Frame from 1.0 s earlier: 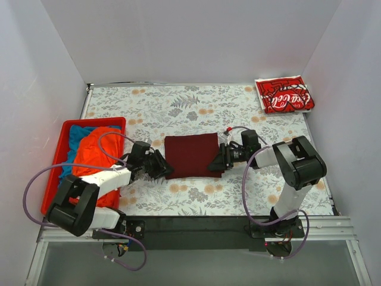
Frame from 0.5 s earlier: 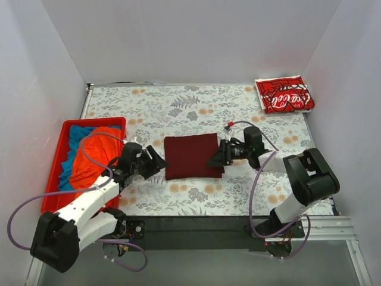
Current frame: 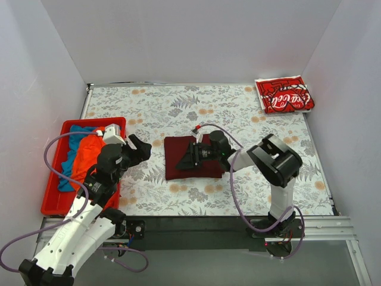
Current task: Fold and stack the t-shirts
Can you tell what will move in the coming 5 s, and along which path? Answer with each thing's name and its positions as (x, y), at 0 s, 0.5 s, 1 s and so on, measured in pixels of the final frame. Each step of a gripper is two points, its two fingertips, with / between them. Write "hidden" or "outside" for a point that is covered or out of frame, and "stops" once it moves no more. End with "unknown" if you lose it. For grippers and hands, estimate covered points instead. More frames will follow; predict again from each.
robot's left gripper: (136, 150)/(150, 145) (137, 152)/(153, 148) (161, 157)/(177, 158) (198, 167)/(211, 176) (210, 171)/(220, 180) (214, 172)/(221, 179) (216, 174)/(217, 175) (216, 172)/(217, 173) (215, 170)/(216, 171) (216, 170)/(217, 171) (214, 162)/(224, 169)
robot's right gripper: (175, 166)/(178, 167) (176, 164)/(180, 165) (216, 143)/(225, 143) (240, 158)/(252, 160) (238, 160)/(251, 163) (235, 163)/(247, 165) (232, 165)/(242, 168) (224, 162)/(232, 168) (208, 162)/(215, 166) (204, 165)/(207, 166) (207, 165)/(208, 165)

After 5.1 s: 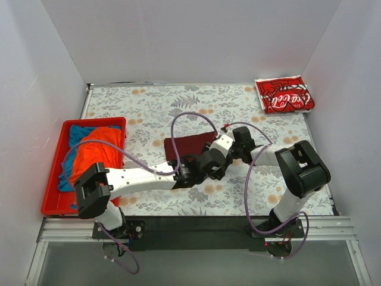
folded maroon t-shirt: (192, 155) (210, 134) (233, 107) (254, 94) (268, 89) (278, 88) (284, 89) (282, 94) stops
robot's left gripper: (212, 159)/(223, 165) (156, 140)/(171, 140) (148, 159)/(162, 157) (149, 159)/(163, 157) (150, 159)/(164, 158) (150, 159)/(164, 158) (150, 160)/(164, 159) (151, 160)/(164, 159) (148, 152)/(162, 150) (130, 148)/(146, 144) (118, 153)/(136, 147)
robot's right gripper: (208, 163)/(208, 163) (227, 132)/(227, 132) (248, 105)/(249, 105) (269, 92)/(270, 91) (287, 88)/(287, 88) (297, 89)/(298, 89) (302, 89)/(303, 89) (298, 93)/(317, 93) (268, 86)/(289, 85) (276, 123)/(302, 120) (267, 151)/(289, 150)

